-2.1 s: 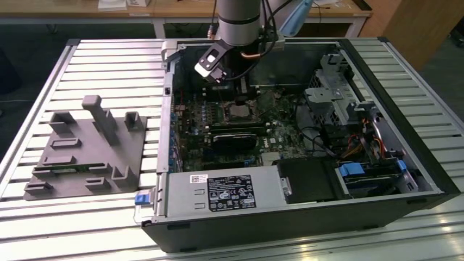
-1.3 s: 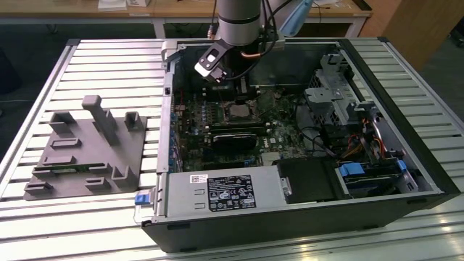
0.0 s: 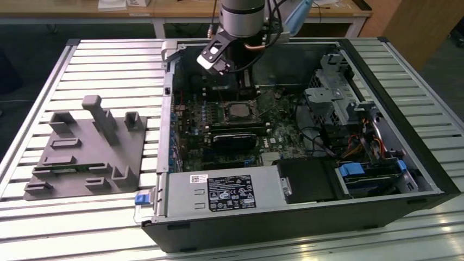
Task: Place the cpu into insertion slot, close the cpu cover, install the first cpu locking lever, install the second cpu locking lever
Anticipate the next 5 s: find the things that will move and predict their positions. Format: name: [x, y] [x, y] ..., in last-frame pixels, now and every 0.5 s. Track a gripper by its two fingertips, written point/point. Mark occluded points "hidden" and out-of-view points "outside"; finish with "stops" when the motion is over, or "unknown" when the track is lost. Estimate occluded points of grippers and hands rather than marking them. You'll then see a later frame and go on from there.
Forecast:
gripper: [243, 104]/[243, 103] [243, 101]/[243, 101] [243, 101]/[243, 101] [243, 101]/[243, 101] [244, 101]/[244, 101] [248, 101]/[247, 101] [250, 101]/[250, 101] stops

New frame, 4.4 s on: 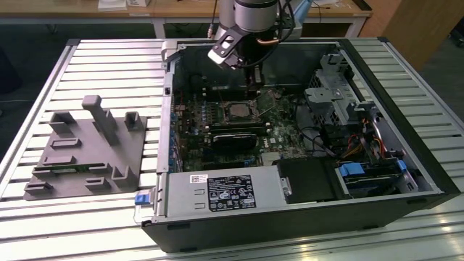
gripper: [251, 100]/[251, 100] [253, 100]/[253, 100] [256, 100]/[256, 100] [259, 99]/[259, 99] [262, 99]/[262, 99] [265, 99]/[265, 99] [269, 99]/[269, 99] [272, 99]/[272, 98] [276, 98]/[276, 98] [280, 98]/[279, 98] [280, 100]/[280, 100]

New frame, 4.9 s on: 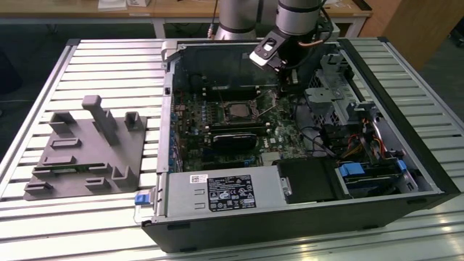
gripper: [280, 100]/[280, 100] [280, 101]/[280, 101] [280, 101]/[280, 101] [279, 101]/[279, 101] [275, 102]/[275, 102] [274, 102]/[274, 102] [274, 102]/[274, 102] [273, 102]/[273, 102] [272, 102]/[272, 102] stops

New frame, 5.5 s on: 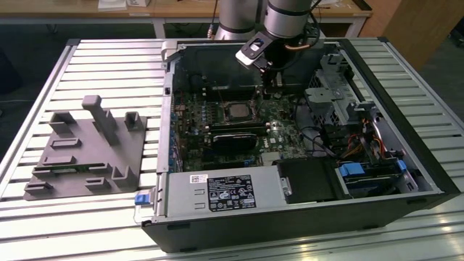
metal cpu locking lever: [258, 107] [255, 106] [252, 106] [249, 106] [247, 107] [244, 108] [242, 109] stops
gripper: [265, 103]/[265, 102] [260, 103]/[260, 103] [255, 103]/[255, 103] [250, 104]/[250, 103] [247, 104]/[247, 104] [243, 106]/[243, 106] [239, 108]/[238, 108] [235, 110]/[235, 109] stops

